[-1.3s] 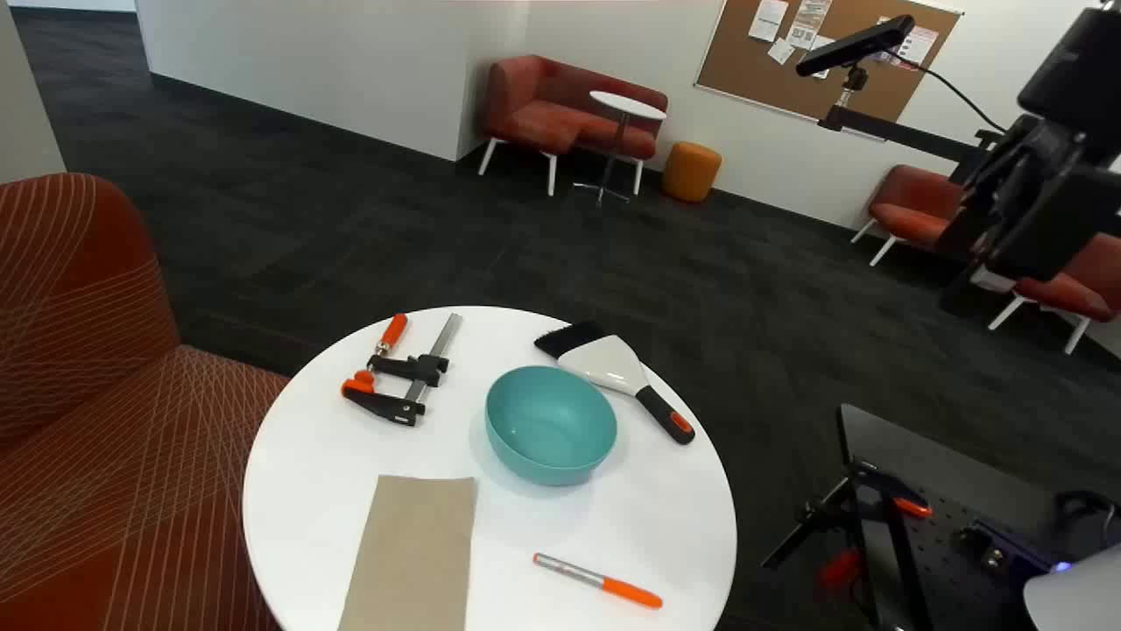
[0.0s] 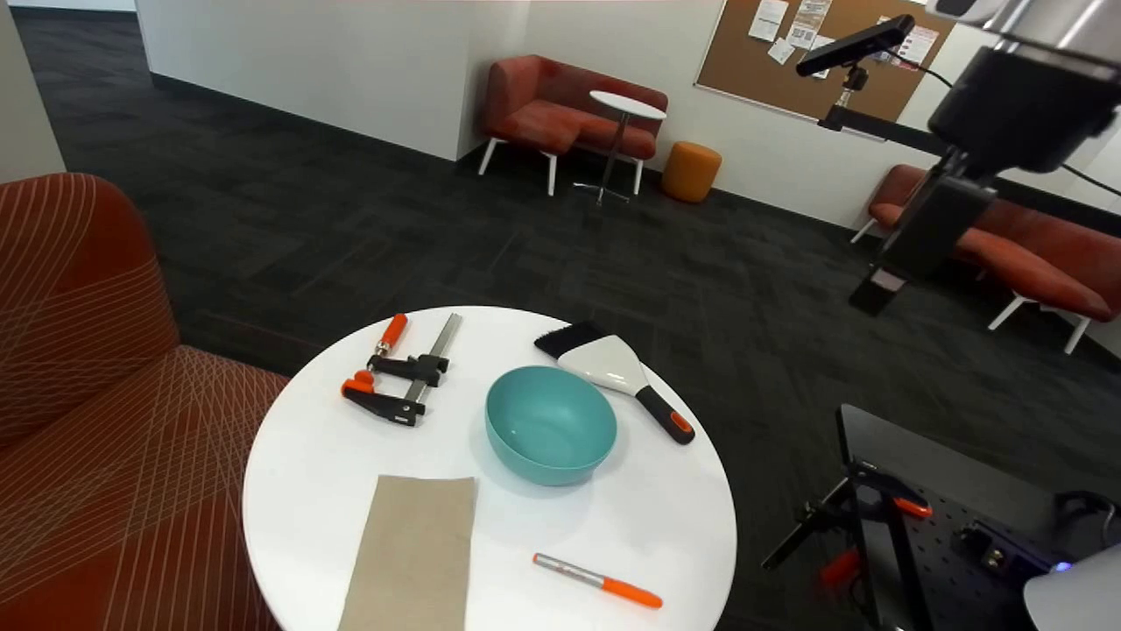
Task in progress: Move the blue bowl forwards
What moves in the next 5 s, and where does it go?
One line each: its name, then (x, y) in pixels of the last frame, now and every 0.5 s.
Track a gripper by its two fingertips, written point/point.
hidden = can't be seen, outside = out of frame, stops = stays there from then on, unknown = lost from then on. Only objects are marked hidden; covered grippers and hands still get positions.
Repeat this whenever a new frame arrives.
blue bowl: (550, 424) (550, 424) (550, 424) (550, 424) (550, 424) (550, 424) (550, 424) (550, 424) (562, 428) (591, 439) (620, 450)
gripper: (876, 267)/(860, 305) (757, 295)/(716, 316) (695, 323)/(646, 336) (687, 333)/(637, 346) (664, 336)/(614, 347) (635, 366)/(588, 379) (620, 382)/(575, 396) (602, 395)/(579, 403) (587, 396)/(584, 397) (600, 397)/(598, 398) (647, 417)/(645, 418)

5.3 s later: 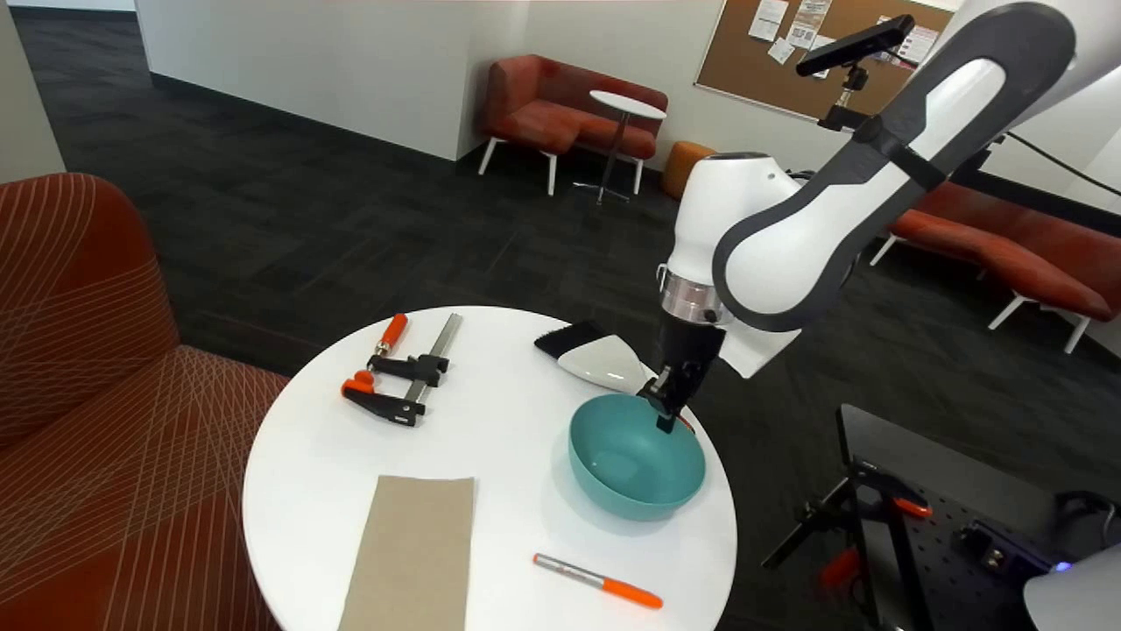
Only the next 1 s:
gripper: (666, 425)/(665, 427) (689, 440)/(681, 451) (697, 413)/(680, 448)

